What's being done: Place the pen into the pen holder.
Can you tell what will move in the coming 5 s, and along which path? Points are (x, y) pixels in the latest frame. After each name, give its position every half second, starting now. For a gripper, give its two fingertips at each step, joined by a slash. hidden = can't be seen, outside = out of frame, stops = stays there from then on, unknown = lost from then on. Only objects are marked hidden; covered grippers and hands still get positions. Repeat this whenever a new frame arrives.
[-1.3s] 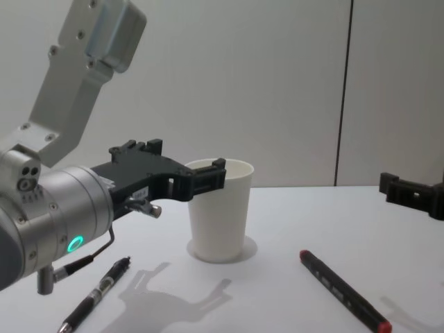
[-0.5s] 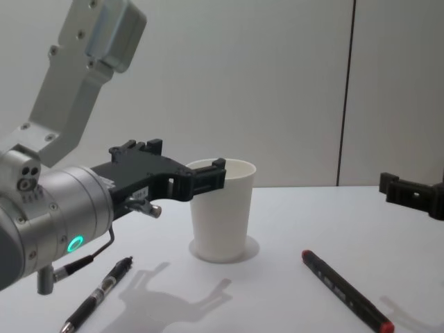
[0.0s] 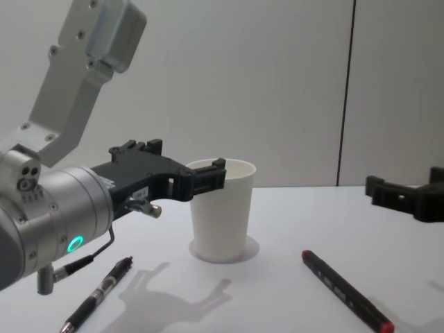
black marker with red ends: (344, 290) (344, 290) (344, 290) (344, 290) (344, 290) (344, 290) (338, 292) (332, 271) (325, 225) (314, 180) (300, 137)
right gripper: (370, 185)/(434, 176) (345, 207)/(408, 200) (320, 228)/(381, 223) (297, 246)/(355, 244) (280, 254)/(332, 250) (293, 265)/(322, 261) (299, 265)/(318, 262) (296, 244)/(313, 241) (289, 195)/(306, 191) (278, 147)/(296, 141) (264, 99)/(282, 92)

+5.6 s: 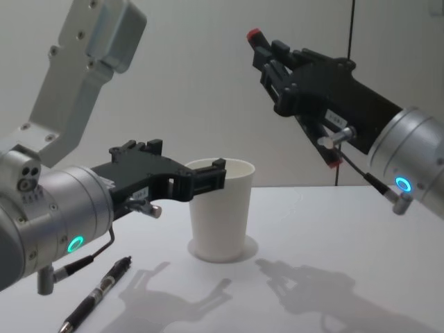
black marker with red ends: (293, 99) (266, 103) (242, 104) (224, 96) (210, 105) (202, 149) (196, 186) (198, 189) (200, 192) stops
white paper cup: (220, 210) (220, 210) (220, 210) (220, 210) (219, 208) (214, 205) stops
right gripper: (257, 56)/(275, 49) (232, 65)/(250, 58) (210, 68)/(226, 61) (192, 60)/(208, 54) (179, 55)/(196, 49) (176, 57)/(199, 49) (174, 58)/(204, 48) (185, 53)/(225, 42) (196, 48)/(246, 35) (228, 54)/(287, 42) (300, 83)/(367, 76)

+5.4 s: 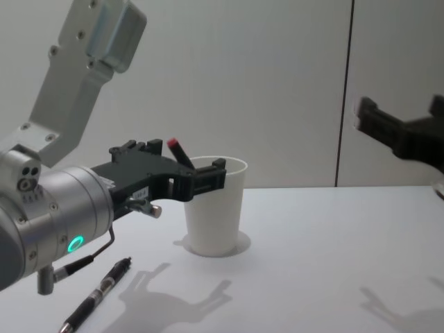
black and silver click pen: (96, 297) (96, 297) (96, 297) (96, 297) (96, 297) (96, 297) (96, 297) (96, 297) (98, 296) (101, 295) (99, 264)
left gripper: (157, 150)/(220, 171) (151, 155)/(214, 176) (128, 175)/(191, 196) (93, 210)/(158, 225) (83, 241)/(147, 258) (80, 268)/(143, 289) (76, 280)/(139, 301) (80, 287)/(125, 301) (82, 293)/(110, 302) (83, 300)/(96, 304) (80, 270)/(94, 274)
right gripper: (364, 107)/(436, 105) (387, 131)/(443, 130) (396, 140)/(443, 140) (400, 143)/(443, 143) stops

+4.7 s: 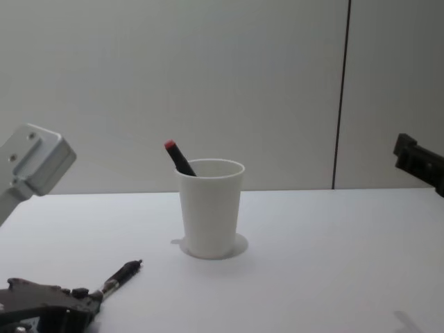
black and silver click pen: (100, 293) (99, 244) (101, 161) (119, 89) (163, 47) (217, 43) (240, 52) (251, 60) stops
left gripper: (82, 298)/(94, 302) (79, 250)/(93, 255) (78, 172)/(94, 176) (95, 102)/(112, 106) (136, 63)/(152, 69) (187, 59)/(200, 70) (209, 65)/(220, 79) (221, 71)/(231, 85) stops
right gripper: (400, 144)/(443, 144) (400, 144)/(443, 144) (400, 144)/(443, 144) (400, 144)/(443, 144) (400, 144)/(443, 144) (400, 144)/(443, 144) (385, 141)/(443, 141) (362, 137)/(432, 138) (321, 123)/(383, 126) (282, 98)/(335, 105) (267, 44)/(307, 58)

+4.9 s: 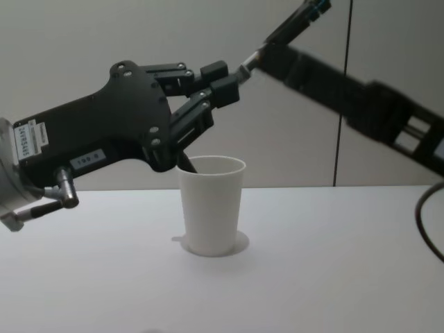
black and silver click pen: (253, 61) (253, 61) (253, 61) (253, 61) (253, 61) (253, 61) (253, 61) (253, 61) (253, 60) (253, 59) (262, 66)
left gripper: (223, 73)/(234, 87) (223, 73)/(234, 87) (223, 73)/(234, 87) (223, 73)/(234, 87) (223, 73)/(234, 87) (223, 73)/(234, 87) (223, 73)/(234, 87) (223, 73)/(234, 87) (223, 72)/(233, 87) (222, 72)/(233, 86) (223, 66)/(245, 93)
right gripper: (264, 56)/(305, 68) (280, 0)/(316, 19) (290, 0)/(323, 13) (300, 0)/(331, 10) (311, 0)/(339, 9) (311, 0)/(335, 9) (299, 1)/(319, 10) (286, 3)/(305, 13) (284, 6)/(300, 13) (285, 9)/(296, 14) (286, 8)/(295, 12)

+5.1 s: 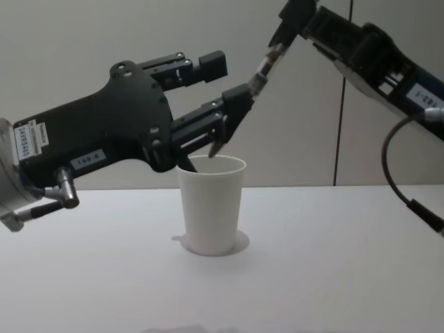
black and silver click pen: (265, 68) (266, 62) (272, 71) (280, 67) (266, 58) (251, 73) (235, 89) (225, 125) (223, 193) stops
left gripper: (223, 64)/(249, 96) (214, 53)/(255, 110) (212, 51)/(257, 114) stops
right gripper: (287, 7)/(296, 11) (287, 3)/(296, 8) (287, 15)/(297, 16) (286, 22)/(303, 20) (271, 10)/(289, 6) (251, 29)/(268, 25) (231, 48)/(248, 45) (212, 62)/(237, 57) (196, 71)/(241, 59) (190, 68)/(250, 54) (191, 67)/(250, 53)

